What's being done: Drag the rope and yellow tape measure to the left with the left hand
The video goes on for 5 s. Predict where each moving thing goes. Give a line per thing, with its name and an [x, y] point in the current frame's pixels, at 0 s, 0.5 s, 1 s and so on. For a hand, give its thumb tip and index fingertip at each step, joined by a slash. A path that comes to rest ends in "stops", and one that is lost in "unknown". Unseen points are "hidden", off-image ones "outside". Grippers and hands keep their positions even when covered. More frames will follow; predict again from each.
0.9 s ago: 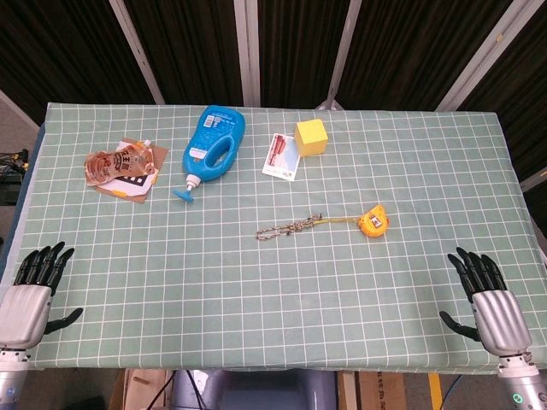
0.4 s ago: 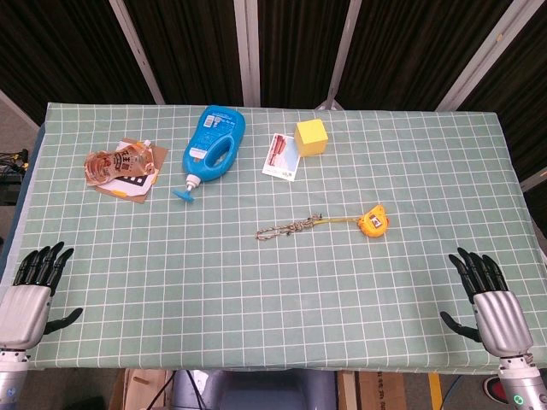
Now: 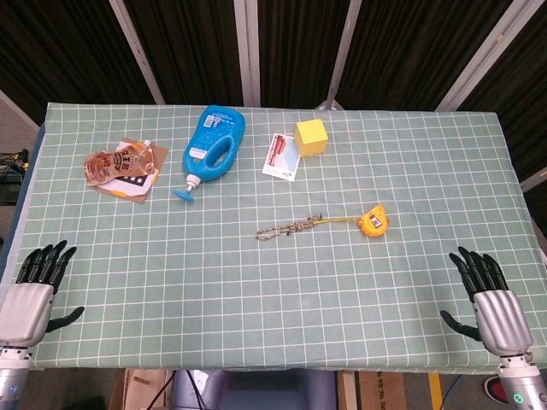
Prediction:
yellow tape measure: [372, 221] [372, 221] [372, 221] [372, 221] [372, 221] [372, 221] [372, 221] [372, 221] [372, 221] [370, 222] [343, 222]
knotted braided rope: [291, 228] [291, 228] [291, 228] [291, 228] [291, 228] [291, 228] [291, 228] [291, 228] [291, 228] [288, 226] [263, 216]
left robot hand: [84, 308]/[76, 248] [121, 280]/[132, 234] [192, 250]/[202, 224] [235, 241]/[244, 224] [252, 243]/[258, 230] [259, 240]/[263, 231] [265, 237]/[268, 233] [263, 237]/[266, 233] [261, 233]/[262, 230] [257, 227]/[259, 224] [230, 214]/[232, 210]

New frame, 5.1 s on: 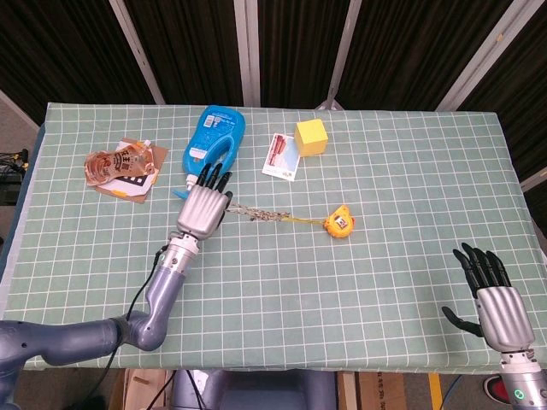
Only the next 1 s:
yellow tape measure: [338, 222] [273, 225] [209, 230]
knotted braided rope: [258, 214] [191, 211] [120, 218]
left robot hand: [225, 211]/[227, 208] [156, 206]/[156, 202] [81, 213]/[81, 208]

